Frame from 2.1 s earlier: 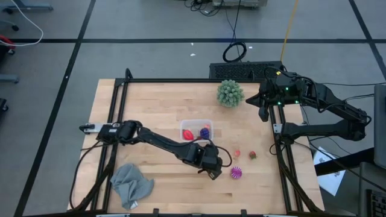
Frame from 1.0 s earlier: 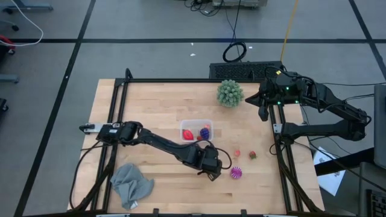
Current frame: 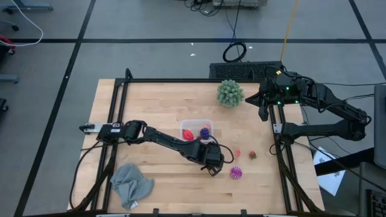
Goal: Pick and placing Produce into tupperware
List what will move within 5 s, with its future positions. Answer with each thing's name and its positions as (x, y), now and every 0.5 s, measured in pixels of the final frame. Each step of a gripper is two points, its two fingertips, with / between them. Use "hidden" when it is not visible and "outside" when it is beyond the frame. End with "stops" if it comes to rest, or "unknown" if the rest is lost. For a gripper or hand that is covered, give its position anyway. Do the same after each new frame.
robot's left gripper: (209, 155)/(213, 161) (209, 155)/(213, 161) (209, 156)/(213, 162) (209, 156)/(213, 161) (210, 157)/(213, 162) (209, 153)/(213, 159) (196, 127)/(200, 132) (195, 127)/(198, 132) (195, 126)/(199, 131) (195, 124)/(199, 129) (192, 126)/(195, 131)

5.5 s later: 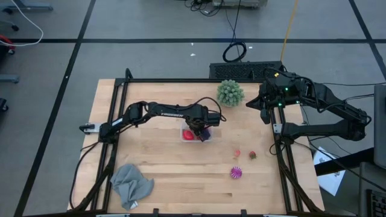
robot's left gripper: (193, 125)/(196, 130) (191, 123)/(196, 130) (192, 120)/(199, 128) (164, 106)/(174, 115) (155, 109)/(164, 119) (155, 110)/(164, 120) (155, 105)/(163, 116) stops
robot's right gripper: (247, 104)/(247, 104) (247, 104)/(247, 104) (247, 104)/(247, 104) (247, 105)/(247, 105) (239, 114)/(239, 114) (234, 119)/(234, 119) (248, 135)/(248, 135) (251, 146)/(251, 146) (249, 145)/(249, 145) (243, 147)/(243, 147) (243, 152)/(243, 145)

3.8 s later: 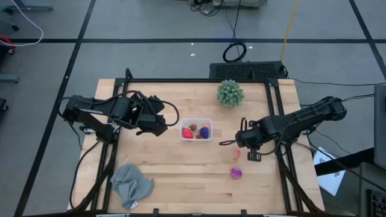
robot's right gripper: (250, 145)/(250, 145) (244, 147)/(244, 147) (244, 150)/(244, 146) (239, 154)/(239, 144) (240, 157)/(240, 148) (238, 156)/(239, 148) (237, 158)/(238, 149) (237, 158)/(237, 149) stops

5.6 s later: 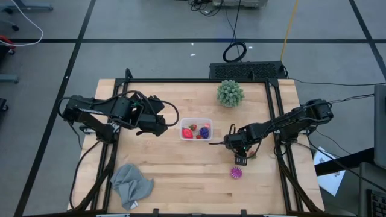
small pink fruit: (237, 153) (237, 153) hidden (223, 147) (203, 134) (199, 131) (195, 128) (196, 127) stops
robot's left gripper: (155, 104)/(163, 115) (155, 104)/(163, 115) (155, 104)/(163, 115) (155, 102)/(162, 114) (155, 99)/(162, 110) (150, 88)/(157, 99) (148, 84)/(156, 95) stops
robot's right gripper: (236, 156)/(237, 151) (236, 156)/(237, 151) (236, 154)/(236, 150) (222, 150)/(221, 146) (202, 135)/(202, 130) (197, 128)/(197, 123) (195, 130)/(194, 126) stops

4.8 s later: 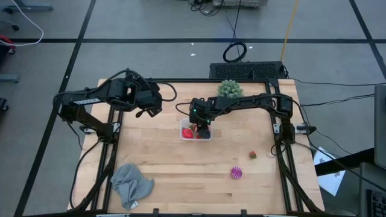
robot's right gripper: (196, 130)/(196, 125) (197, 131)/(196, 124) (230, 146)/(229, 138) (252, 151)/(253, 144) (250, 152)/(254, 146) (249, 151)/(253, 146) (251, 151)/(254, 146) (250, 153)/(254, 148) (251, 157)/(255, 152) stops

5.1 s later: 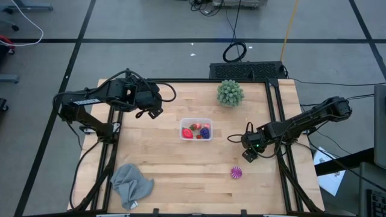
small strawberry with green leaves: hidden hidden hidden hidden hidden (207, 131) (203, 130) (197, 129) (196, 129) (196, 131) (195, 132)
robot's right gripper: (249, 157)/(253, 153) (251, 157)/(254, 154) (251, 157)/(253, 154) (245, 158)/(247, 155) (229, 148)/(230, 145) (210, 134)/(210, 130) (201, 132)/(202, 127) (198, 131)/(198, 127) stops

